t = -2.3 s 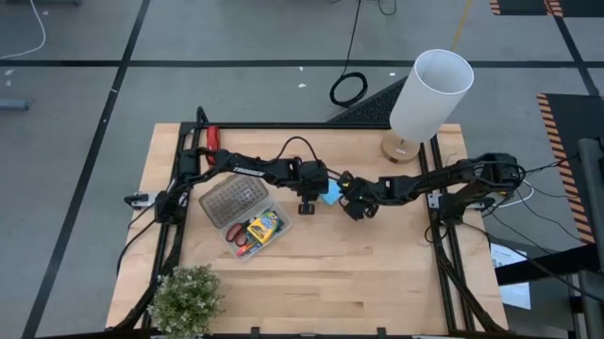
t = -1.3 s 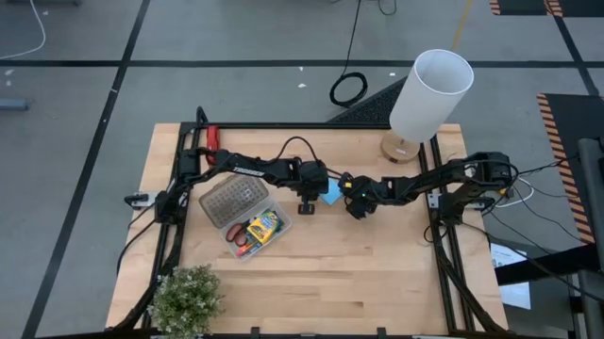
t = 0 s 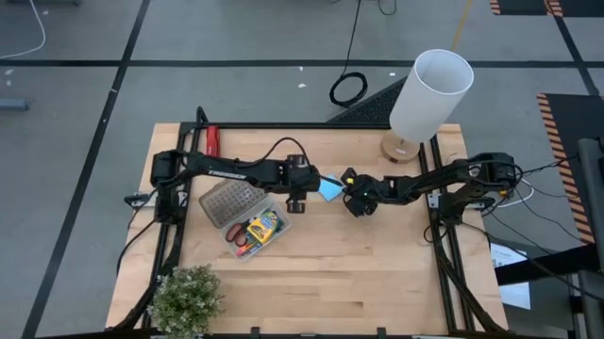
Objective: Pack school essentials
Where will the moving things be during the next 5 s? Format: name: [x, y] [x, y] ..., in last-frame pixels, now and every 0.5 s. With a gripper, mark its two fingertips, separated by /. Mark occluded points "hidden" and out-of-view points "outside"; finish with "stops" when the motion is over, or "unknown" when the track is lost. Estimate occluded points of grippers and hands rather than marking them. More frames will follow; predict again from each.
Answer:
blue sticky note pad: [329, 188] [327, 188] [328, 189] [328, 189] [327, 189] [327, 188] [329, 187] [329, 186] [329, 186] [327, 184] [310, 190]
robot's left gripper: [306, 179]/[306, 188] [310, 180]/[309, 191] [317, 181]/[315, 195] [321, 183]/[321, 184] [319, 183]/[319, 183] [319, 185]/[319, 186] [318, 184]/[318, 186] [324, 186]/[322, 200] [324, 184]/[322, 193] [324, 187]/[324, 189] [311, 188]/[311, 188]

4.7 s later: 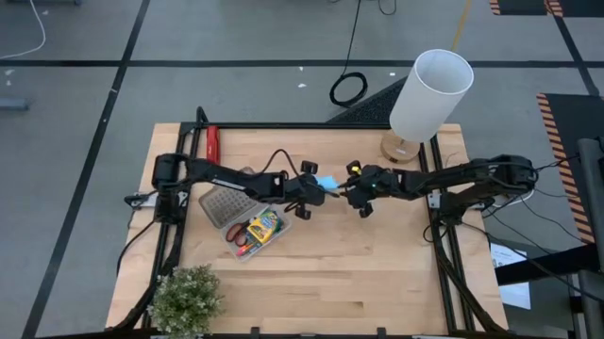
blue sticky note pad: [326, 184] [299, 194] [271, 227] [250, 239] [248, 235] [250, 231] [248, 229] [243, 227] [242, 227] [243, 231] [243, 233]
robot's left gripper: [321, 188]/[321, 188] [297, 197]/[297, 198] [270, 235]/[270, 235] [246, 247]/[246, 247] [247, 241]/[247, 241] [249, 240]/[249, 240] [246, 236]/[246, 236] [241, 234]/[241, 234] [239, 233]/[239, 234] [241, 233]/[242, 242] [238, 237]/[239, 247]
robot's right gripper: [339, 193]/[337, 188] [346, 185]/[347, 173] [350, 190]/[351, 177] [350, 198]/[351, 184] stops

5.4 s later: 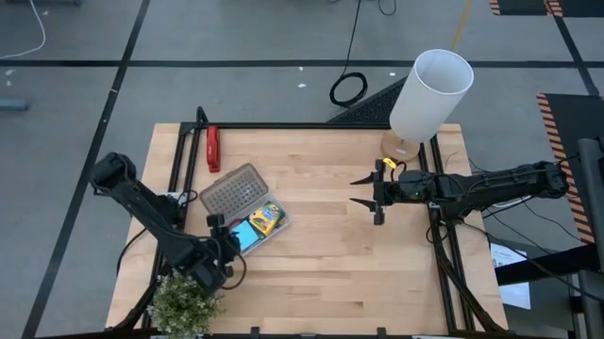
robot's left gripper: [238, 233]/[240, 244] [260, 224]/[260, 227] [262, 204]/[262, 204] [247, 196]/[247, 197] [246, 193]/[246, 193] [247, 199]/[247, 199] stops
robot's right gripper: [350, 198]/[351, 184] [348, 193]/[349, 183] [361, 184]/[361, 183] [361, 185]/[361, 185] [363, 192]/[363, 192] [365, 197]/[365, 197] [367, 194]/[367, 194] [373, 194]/[373, 194] [378, 196]/[378, 196] [377, 204]/[377, 204] [377, 209]/[377, 209]

